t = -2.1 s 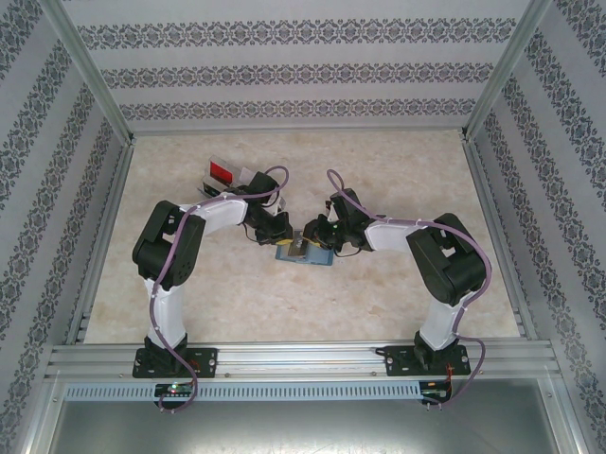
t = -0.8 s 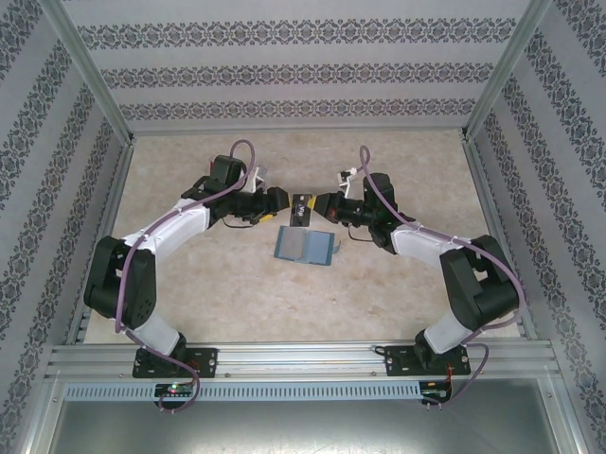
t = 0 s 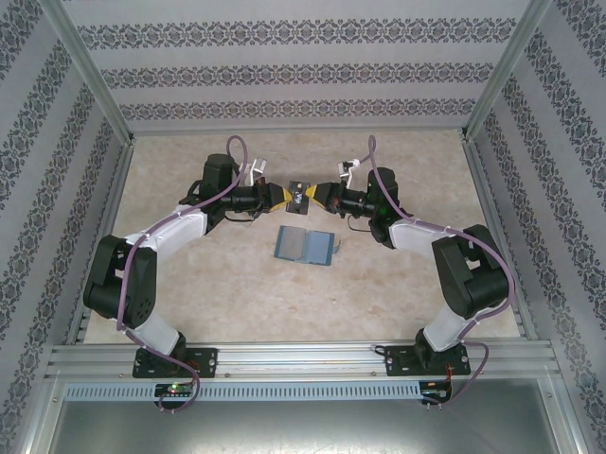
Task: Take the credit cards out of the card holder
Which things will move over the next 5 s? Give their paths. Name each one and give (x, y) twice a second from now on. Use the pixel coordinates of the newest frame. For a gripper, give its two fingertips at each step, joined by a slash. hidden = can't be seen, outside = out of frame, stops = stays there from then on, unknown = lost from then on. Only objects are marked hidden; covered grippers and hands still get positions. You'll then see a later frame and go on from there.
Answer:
black VIP card: (298, 198) (293, 198) (260, 196) (227, 194) (214, 193) stops
robot's left gripper: (291, 199)/(291, 198) (286, 198)/(286, 198) (225, 203)/(226, 203) (200, 198)/(200, 198) (201, 186)/(202, 186) (195, 188)/(195, 187) (204, 191)/(204, 191) (208, 186)/(208, 186) (212, 185)/(219, 179) (204, 183)/(221, 170) (192, 201)/(221, 185)
robot's right gripper: (307, 193)/(307, 193) (306, 196)/(314, 206) (318, 208)/(340, 217) (323, 209)/(348, 215) (324, 209)/(349, 214) (323, 206)/(348, 212) (324, 208)/(350, 214) (325, 208)/(350, 214) (325, 206)/(351, 212) (312, 214)/(337, 215) (297, 246)/(313, 245)

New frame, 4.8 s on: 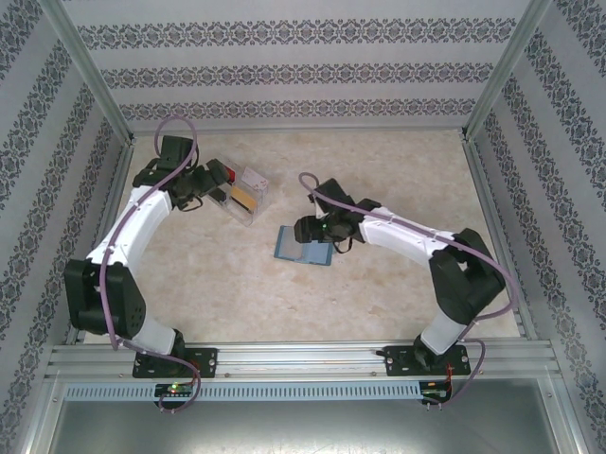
robot's left gripper: (193, 194)/(221, 176) (195, 203)/(225, 189) (202, 206)/(231, 193) (245, 220)/(265, 212) (286, 232)/(294, 230) (289, 241)/(293, 240) (291, 240)/(295, 239) (290, 235)/(298, 232) (285, 236)/(294, 233) (292, 239)/(299, 236) (294, 244)/(300, 241)
robot's right gripper: (300, 235)/(320, 234) (305, 252)/(322, 253) (314, 250)/(330, 251) (327, 245)/(343, 247) (328, 244)/(339, 245) (327, 245)/(337, 246) (325, 242)/(329, 243) (317, 236)/(330, 236) (309, 248)/(320, 248) stops

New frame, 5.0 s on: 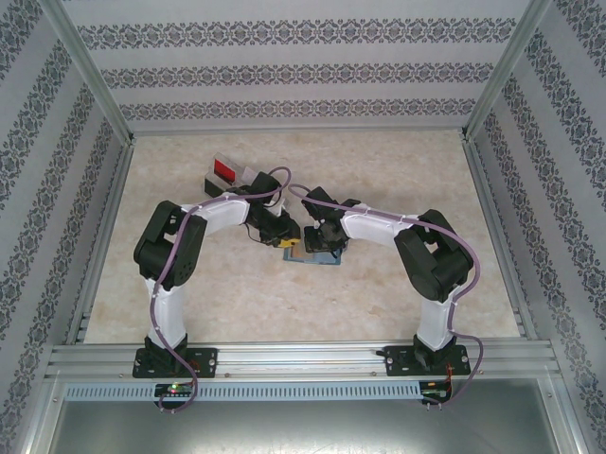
gold card with black stripe: (302, 244) (302, 244) (302, 244) (302, 244) (302, 244) (302, 244) (302, 244) (303, 244) (306, 244) (313, 246) (320, 245)
robot's left gripper: (294, 244)/(300, 241) (301, 242)/(306, 239) (320, 242)/(328, 237) (301, 232)/(310, 226) (283, 234)/(293, 226) (288, 236)/(296, 231) (292, 242)/(300, 237) (292, 242)/(300, 238) (295, 242)/(301, 240) (302, 245)/(310, 242) (318, 241)/(330, 235)
robot's right gripper: (312, 248)/(320, 248) (314, 244)/(326, 245) (332, 232)/(347, 235) (320, 234)/(334, 236) (306, 242)/(319, 243) (310, 244)/(320, 244) (312, 244)/(320, 244) (312, 244)/(319, 244) (312, 244)/(319, 244) (315, 231)/(327, 233) (333, 224)/(348, 227)

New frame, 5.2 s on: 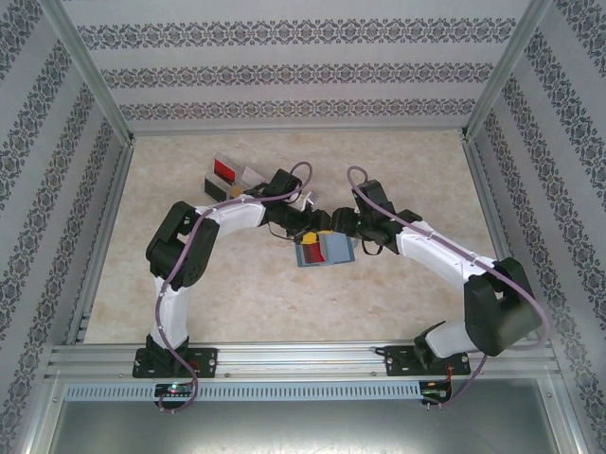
gold card with black stripe: (323, 245) (332, 244) (333, 244) (334, 244) (333, 244) (332, 244) (309, 228) (286, 211) (265, 196) (257, 191) (257, 193)
robot's left gripper: (320, 239)/(333, 232) (326, 239)/(340, 231) (321, 236)/(330, 231) (315, 239)/(324, 234) (318, 240)/(325, 236) (322, 243)/(325, 242) (315, 236)/(315, 236) (278, 208)/(278, 207) (255, 191)/(256, 191) (249, 188)/(249, 188) (245, 197)/(248, 192)
robot's right gripper: (336, 222)/(351, 225) (343, 233)/(357, 236) (336, 238)/(344, 240) (334, 241)/(341, 242) (333, 242)/(340, 244) (332, 243)/(339, 244) (333, 243)/(339, 244) (300, 216)/(315, 219) (269, 189)/(279, 198) (261, 189)/(265, 194) (263, 193)/(263, 193)

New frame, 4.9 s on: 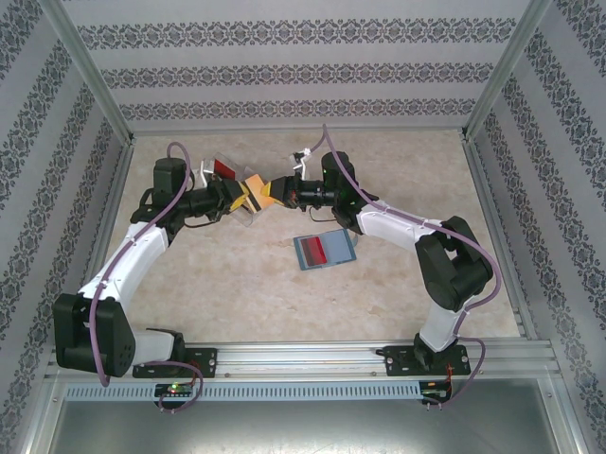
gold card with black stripe: (257, 193) (259, 196) (246, 192) (244, 193) (244, 195) (245, 195) (246, 196) (246, 197) hidden hidden hidden
robot's left gripper: (247, 195)/(248, 191) (205, 219)/(219, 202) (189, 234)/(213, 214) (190, 235)/(214, 216) (191, 236)/(216, 217) (192, 237)/(217, 218) (195, 237)/(219, 218) (203, 236)/(227, 218) (242, 238)/(268, 225) (293, 240)/(309, 235) (297, 246)/(304, 244)
robot's right gripper: (263, 192)/(263, 193) (264, 196)/(264, 196) (248, 186)/(248, 186) (244, 189)/(244, 189) (245, 192)/(246, 192) (244, 195)/(249, 191) (247, 194)/(260, 185) (302, 231)/(317, 230) (315, 236)/(322, 238) (321, 243)/(326, 244) (318, 243)/(323, 244)

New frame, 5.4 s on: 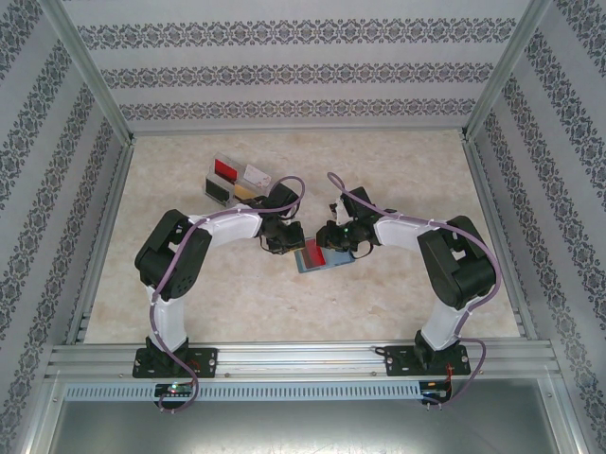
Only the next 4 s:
red card with black stripe: (312, 253) (313, 253) (317, 251) (322, 248) (327, 239) (322, 218) (312, 206) (292, 204) (272, 202)
robot's left gripper: (298, 249)/(301, 248) (298, 249)/(301, 249) (298, 250)/(301, 249) (298, 250)/(301, 249) (296, 242)/(309, 239) (303, 234)/(317, 227) (313, 215)/(319, 210) (314, 214)/(314, 213) (274, 211)/(274, 211)
robot's right gripper: (317, 243)/(322, 245) (317, 245)/(323, 247) (316, 245)/(321, 246) (319, 244)/(319, 244) (333, 231)/(334, 231) (328, 209)/(329, 209) (325, 198)/(326, 198) (326, 200)/(328, 203) (327, 215)/(347, 221)

